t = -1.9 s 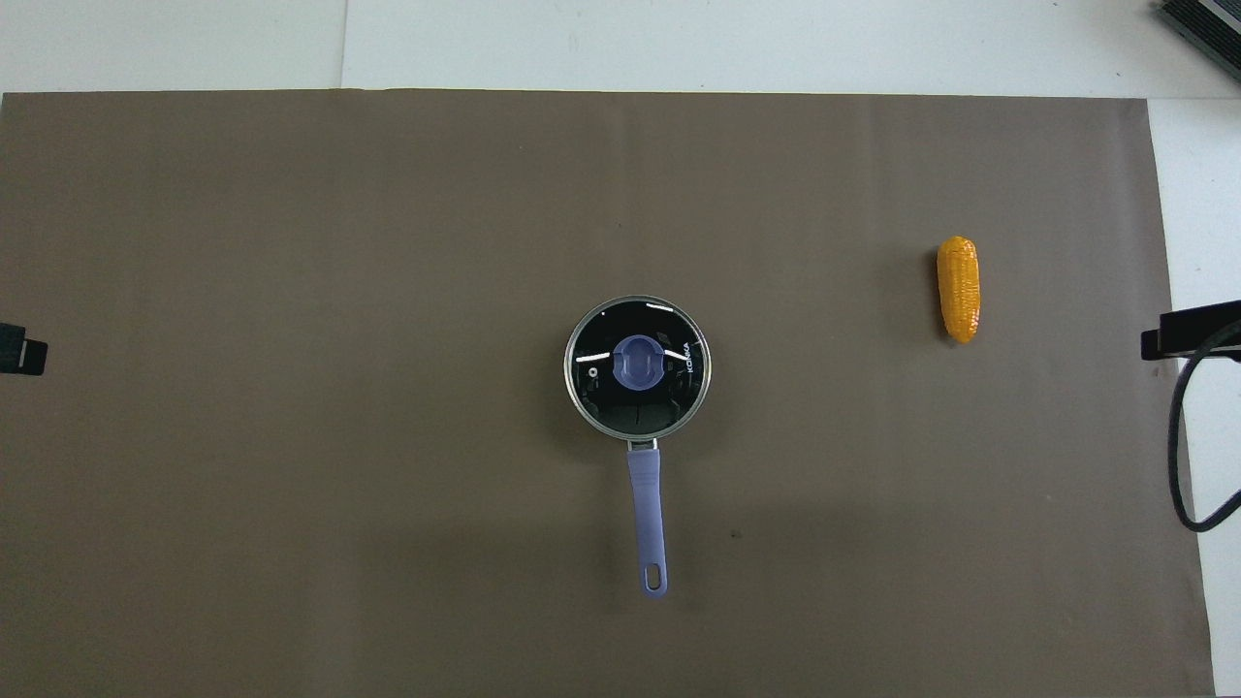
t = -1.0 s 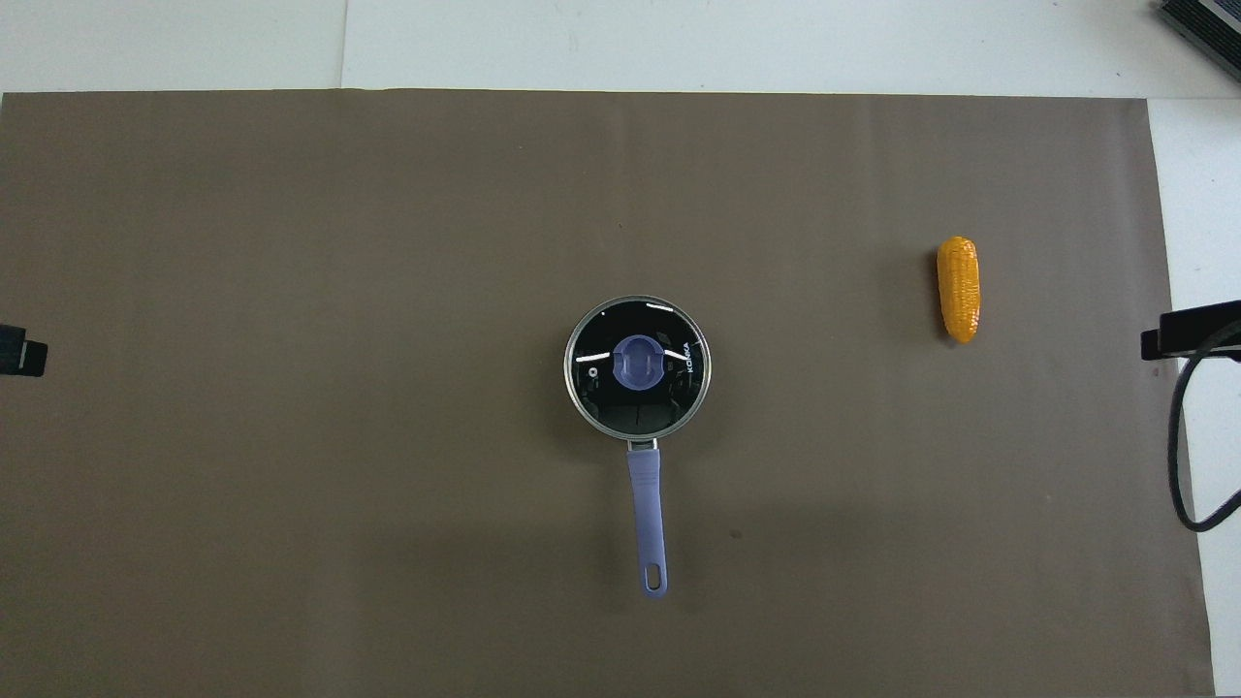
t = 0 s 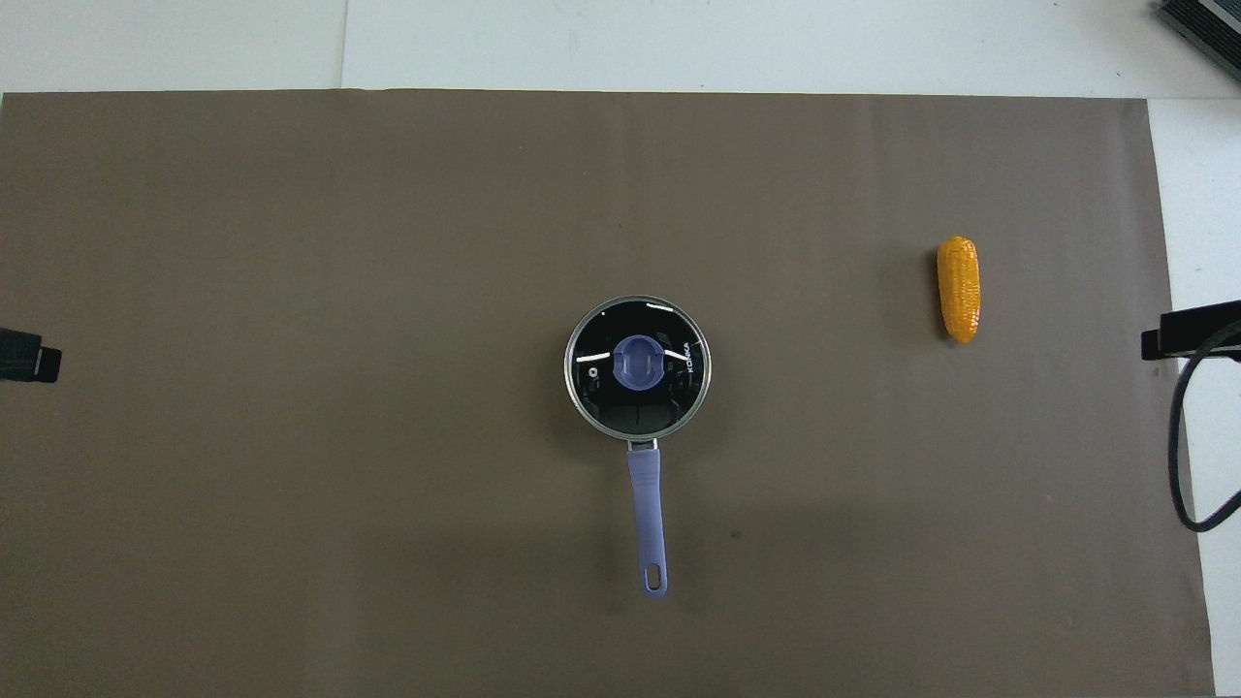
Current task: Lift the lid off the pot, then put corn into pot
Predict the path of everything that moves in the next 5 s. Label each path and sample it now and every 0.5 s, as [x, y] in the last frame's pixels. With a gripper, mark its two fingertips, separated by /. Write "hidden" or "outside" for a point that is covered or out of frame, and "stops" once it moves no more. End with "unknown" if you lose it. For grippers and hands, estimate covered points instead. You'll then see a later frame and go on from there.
robot's left gripper: [38, 364]/outside [33, 365]/outside [31, 365]/outside [46, 366]/outside [150, 350]/[20, 327] [286, 315]/[171, 284] [452, 299]/[350, 276] [601, 322]/[513, 312] [668, 336]/[586, 330] [679, 358]/[601, 352] [677, 365]/[601, 358]

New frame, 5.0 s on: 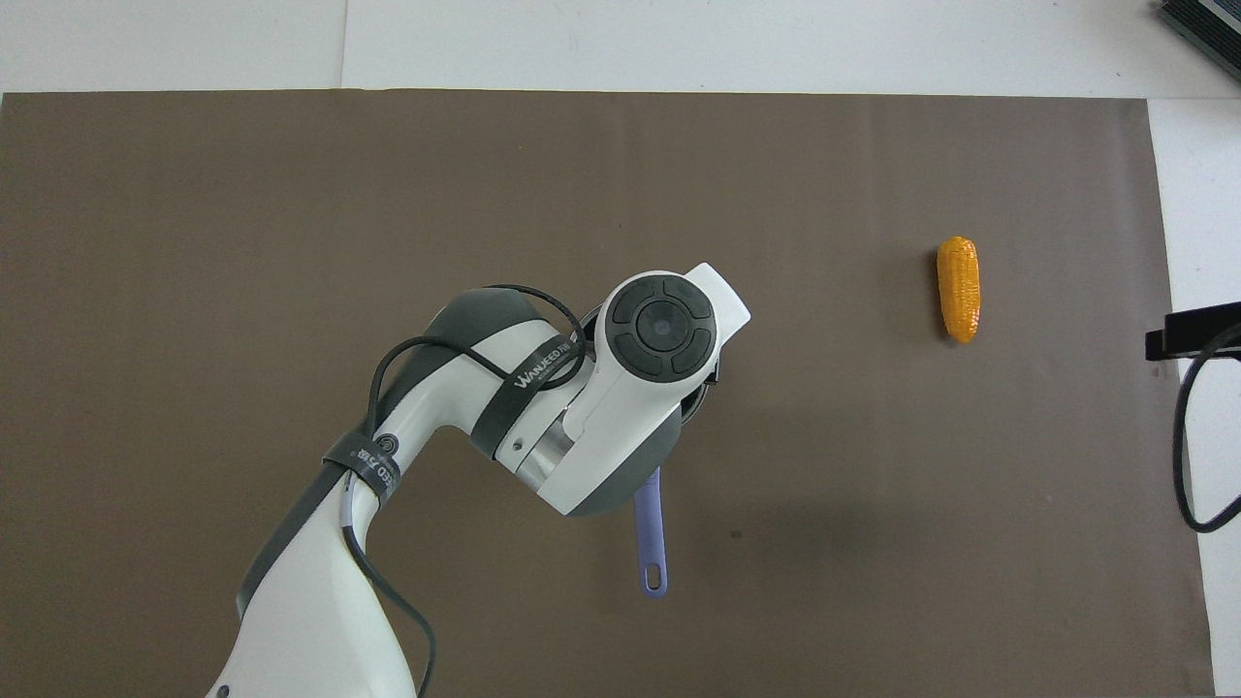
glass lid with blue knob: [638, 366] [638, 366] [638, 366] [635, 362] [596, 340] [451, 286] [366, 279] [323, 278] [249, 284] [255, 289] [265, 294]
yellow corn cob: [958, 289] [958, 289] [958, 289] [958, 289] [956, 289] [957, 277] [932, 274] [885, 284] [659, 351] [636, 367] [636, 374]
robot's left gripper: [676, 365]/[600, 357] [666, 358]/[599, 353] [658, 353]/[610, 351] [652, 347]/[602, 346] [598, 316]/[547, 317] [460, 264]/[410, 260] [337, 265]/[289, 257] [243, 266]/[199, 254] [252, 275]/[209, 262] [261, 281]/[219, 269] [268, 286]/[227, 273]
robot's right gripper: outside/[1138, 333] [1111, 276]/[1027, 283] [1035, 261]/[965, 265] [1013, 280]/[947, 283] [975, 280]/[928, 284] [976, 263]/[947, 266] [922, 266]/[890, 270] [758, 316]/[725, 316] [674, 337]/[643, 338] [648, 362]/[619, 365] [647, 372]/[618, 375]

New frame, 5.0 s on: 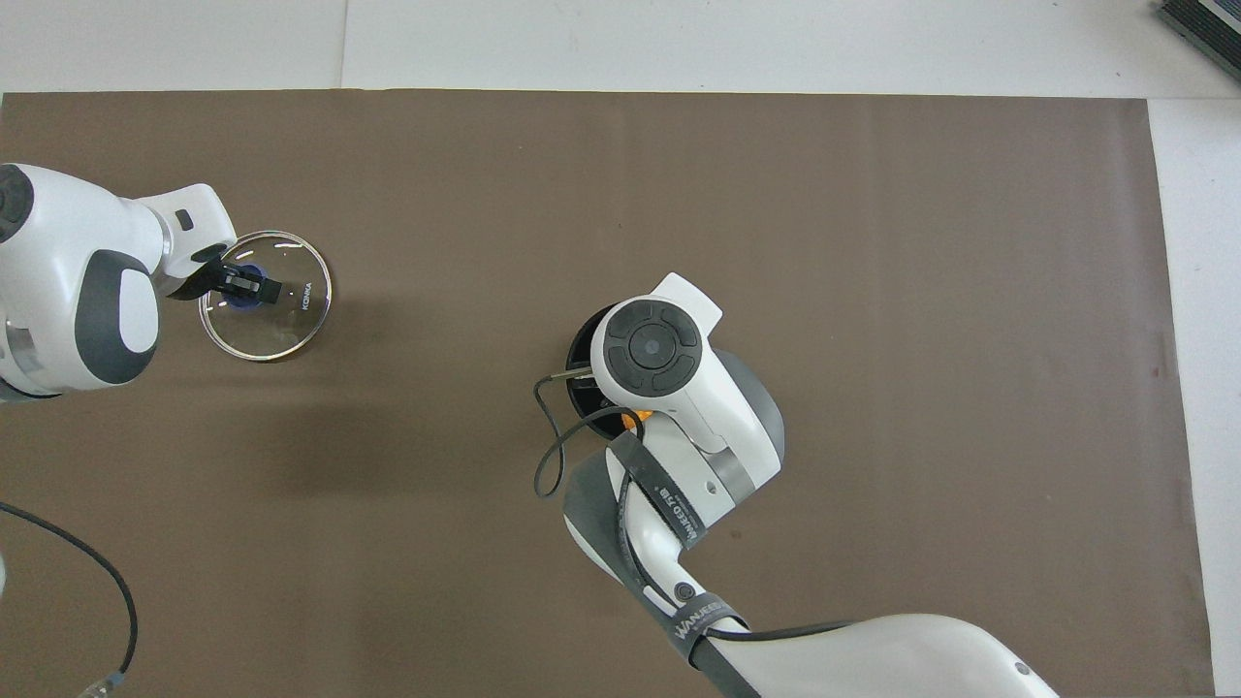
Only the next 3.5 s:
robot's left gripper: [268, 286]/[227, 273] [275, 279]/[208, 261] [189, 238]/[105, 212] [85, 247]/outside [61, 293]/outside [78, 314]/outside [79, 324]/outside [78, 330]/outside
robot's right gripper: [647, 372]/[618, 375] [662, 346]/[615, 349] [677, 325]/[603, 328] [877, 271]/[788, 269] [1100, 307]/[996, 309] [1218, 311]/[1106, 305] [1231, 315]/[1117, 308] outside/[1134, 314]

